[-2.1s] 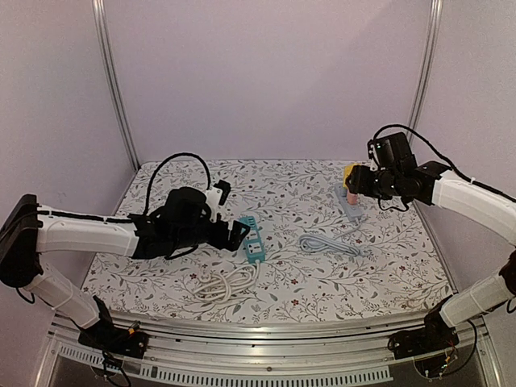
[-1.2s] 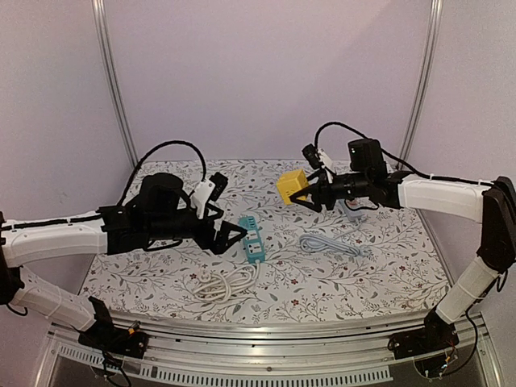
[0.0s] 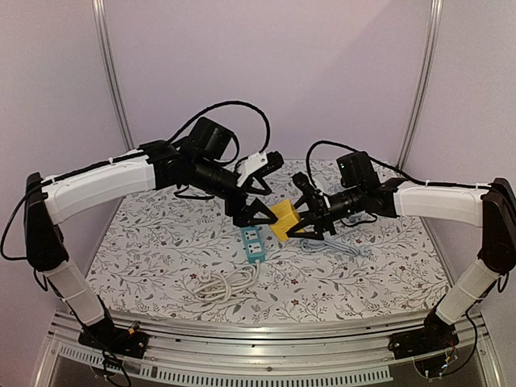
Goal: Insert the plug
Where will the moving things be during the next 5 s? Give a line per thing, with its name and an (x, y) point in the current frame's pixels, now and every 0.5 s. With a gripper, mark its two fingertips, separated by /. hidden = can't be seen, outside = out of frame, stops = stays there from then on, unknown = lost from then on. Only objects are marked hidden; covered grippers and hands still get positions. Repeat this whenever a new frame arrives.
yellow cube plug adapter: (285, 220) (285, 220) (285, 211) (284, 194) (282, 190) (283, 189) (263, 187) (242, 184) (228, 188) (222, 190) (221, 187)
robot's left gripper: (270, 193)/(276, 221) (275, 199)/(280, 224) (274, 197)/(282, 222) (261, 172)/(286, 183) (270, 181)/(289, 185) (272, 179)/(288, 182) (251, 177)/(267, 180) (233, 176)/(248, 184) (217, 178)/(235, 182) (208, 180)/(226, 184) (207, 179)/(225, 184)
robot's right gripper: (288, 234)/(285, 218) (287, 235)/(285, 218) (286, 229)/(286, 213) (279, 206)/(288, 191) (276, 204)/(287, 188) (277, 200)/(291, 185) (278, 201)/(302, 183) (274, 208)/(297, 198) (243, 223)/(268, 217) (236, 247)/(261, 239) (245, 251)/(260, 247)

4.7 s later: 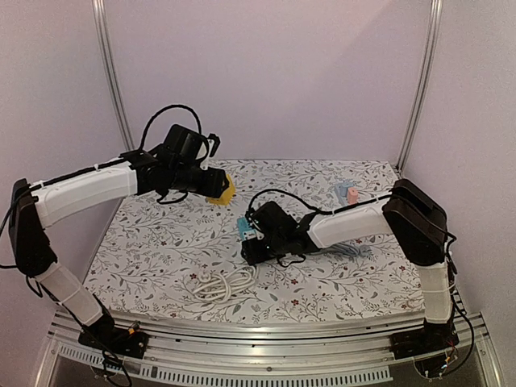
yellow cube plug adapter: (220, 189) (223, 188) (231, 198) (240, 207) (246, 217) (252, 223) (259, 227) stops
teal power strip: (249, 239) (245, 237) (252, 239) (260, 240) stops
coiled white cord: (226, 285) (232, 282) (250, 283) (269, 283) (280, 284) stops
robot's left gripper: (208, 180)/(226, 184) (210, 173)/(228, 180) (238, 173)/(247, 191) (248, 198)/(239, 221) (252, 205)/(241, 223) (258, 213)/(248, 230) (265, 214)/(255, 229) (267, 216)/(258, 231) stops
robot's right gripper: (242, 255)/(261, 249) (250, 254)/(264, 248) (271, 263)/(281, 252) (282, 250)/(287, 237) (276, 252)/(285, 229) (284, 245)/(297, 221) (289, 239)/(306, 220) stops

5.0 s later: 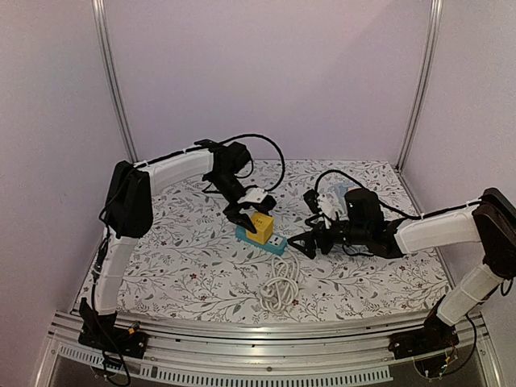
robot's left gripper: (265, 218)/(254, 233) (263, 220)/(253, 234) (263, 220)/(253, 234) (259, 225)/(241, 247) (255, 206)/(238, 232) (242, 184)/(232, 213) (213, 156)/(228, 183) (158, 154)/(188, 159) (123, 175)/(154, 169) (116, 185)/(146, 176) (118, 183)/(148, 173)
robot's right gripper: (289, 241)/(306, 223) (286, 241)/(303, 223) (285, 240)/(301, 223) (285, 242)/(301, 224) (285, 240)/(301, 222) (286, 235)/(304, 218) (283, 207)/(305, 192) (286, 178)/(311, 169) (317, 163)/(342, 164) (346, 170)/(372, 174) (360, 175)/(386, 180)

